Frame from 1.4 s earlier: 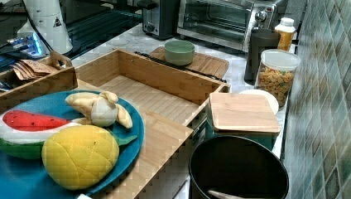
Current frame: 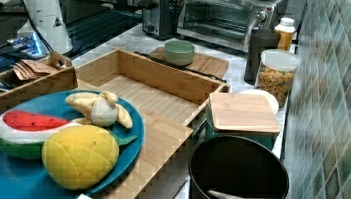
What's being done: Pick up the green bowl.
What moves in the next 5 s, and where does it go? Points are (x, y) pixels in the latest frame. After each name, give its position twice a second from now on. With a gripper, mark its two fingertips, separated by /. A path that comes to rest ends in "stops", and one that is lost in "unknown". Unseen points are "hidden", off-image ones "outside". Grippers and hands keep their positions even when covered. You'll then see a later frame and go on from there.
green bowl: (179, 53) (179, 53) (179, 53) (179, 53) (179, 53) (179, 53) (179, 53) (179, 53) (179, 53) (184, 53) (188, 53)
black robot gripper: outside outside outside outside (159, 36)/(186, 39) (158, 42)/(184, 44) (155, 51)/(182, 52) (153, 54)/(180, 54) (152, 56)/(179, 54) (161, 57)/(178, 56) (170, 58)/(178, 57)

